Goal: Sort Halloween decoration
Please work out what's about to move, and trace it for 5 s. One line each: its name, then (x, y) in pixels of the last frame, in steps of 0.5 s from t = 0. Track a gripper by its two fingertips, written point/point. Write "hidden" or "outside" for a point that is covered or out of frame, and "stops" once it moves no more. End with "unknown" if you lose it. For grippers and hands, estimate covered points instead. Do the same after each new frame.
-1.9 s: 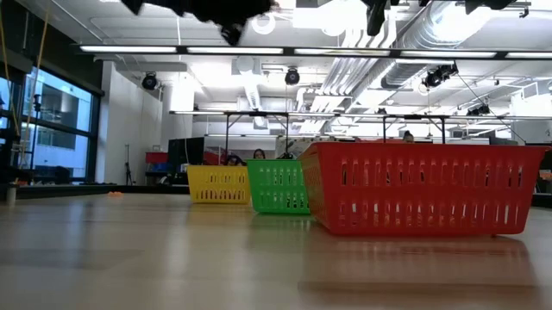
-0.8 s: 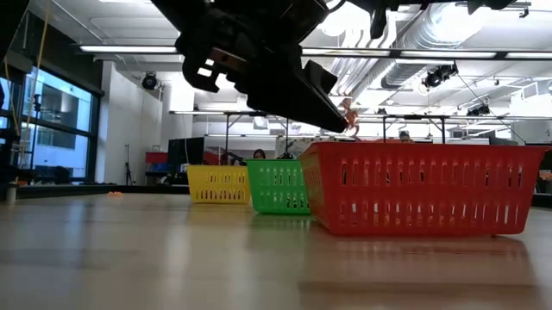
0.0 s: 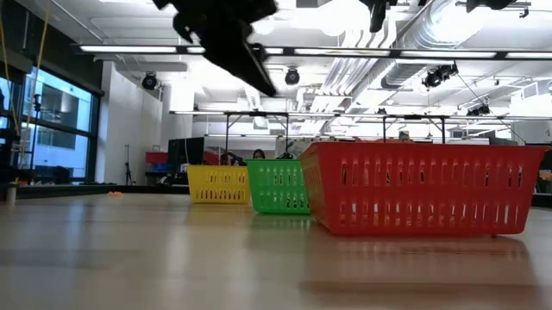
robot's left gripper: (279, 95)/(271, 89) (230, 16)/(229, 1) outside outside outside outside outside outside outside stops
robot's right gripper: outside outside outside outside outside outside outside (389, 107)/(389, 107) (442, 176)/(460, 178) (434, 191)/(452, 195) (431, 202)/(447, 206)

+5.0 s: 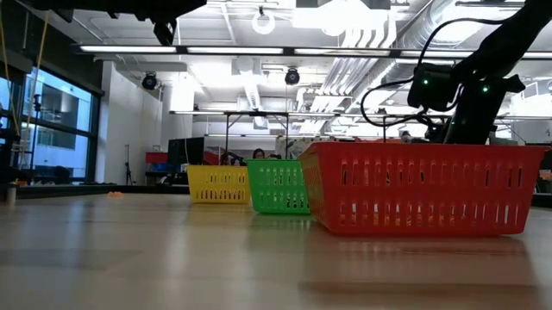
robot's left gripper: (207, 0)/(207, 0) (206, 8)/(206, 7) outside outside outside outside outside outside outside outside outside
robot's right gripper: (431, 202)/(447, 206) (432, 199)/(433, 200) (368, 87)/(368, 88) outside outside outside outside outside (381, 60)/(381, 60) (381, 150)/(381, 150) (381, 151)/(381, 151)

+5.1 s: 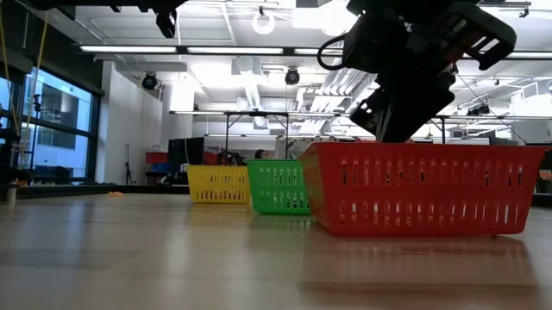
robot's left gripper: outside outside outside outside outside outside outside outside outside (167, 106)/(174, 102) (120, 165)/(138, 166)
robot's right gripper: (381, 151)/(381, 151) (399, 141)/(382, 153) (399, 77)/(385, 88) (397, 61)/(397, 62) outside outside outside outside outside outside outside

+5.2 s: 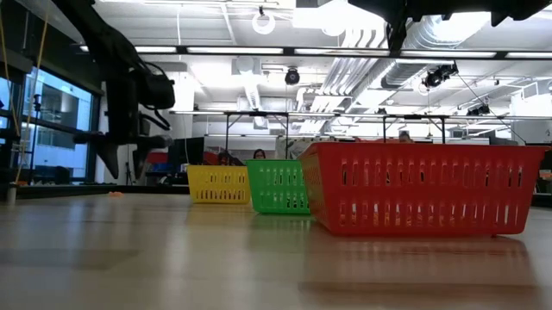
small orange Halloween decoration: (115, 194) (115, 194) (115, 194) hidden hidden (153, 192) (154, 192) (155, 193) (157, 193) (152, 196) (147, 199)
robot's left gripper: (117, 177)/(136, 178) (109, 186)/(129, 187) (101, 197)/(121, 198) (119, 196)/(120, 196) (146, 171)/(147, 171) (161, 160)/(161, 160) (155, 182)/(155, 182) (153, 188)/(153, 188) (158, 191)/(158, 191) (152, 201)/(152, 201) (149, 168)/(149, 168)

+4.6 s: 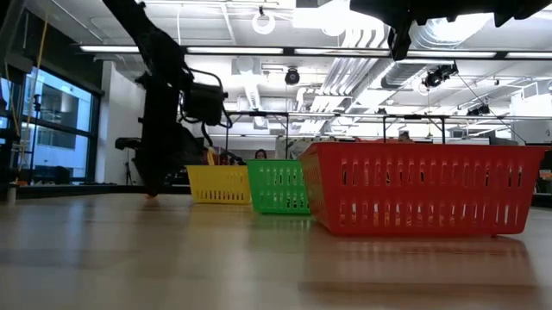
small orange Halloween decoration: (151, 197) (147, 199) (147, 199) (147, 199) (144, 199) (142, 195) (157, 157) (199, 74) hidden hidden hidden
robot's left gripper: (149, 199)/(149, 199) (154, 159)/(154, 159) (150, 167)/(155, 166) (145, 186)/(151, 186) (146, 199)/(148, 200) (142, 201)/(143, 201) (154, 184)/(154, 184) (198, 98)/(198, 98) outside outside outside
robot's right gripper: (350, 6)/(350, 6) (349, 11)/(349, 11) (349, 12)/(349, 12) (349, 12)/(349, 12) (349, 12)/(349, 12) (349, 14)/(349, 14) (349, 14)/(349, 14) (346, 21)/(345, 21) outside stops

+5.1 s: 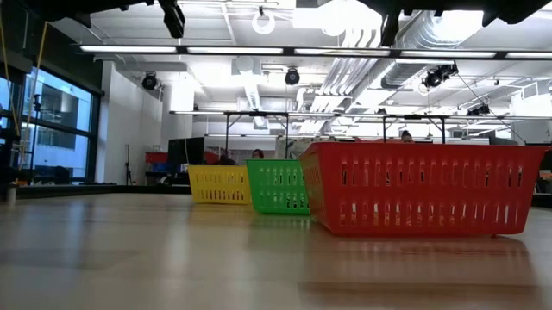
small orange Halloween decoration: hidden hidden hidden (380, 82) (378, 121) hidden hidden hidden hidden hidden hidden
robot's left gripper: outside outside outside (392, 28)/(392, 28) (399, 122)/(399, 122) (394, 131)/(399, 121) (302, 79)/(307, 63) (220, 4)/outside outside stops

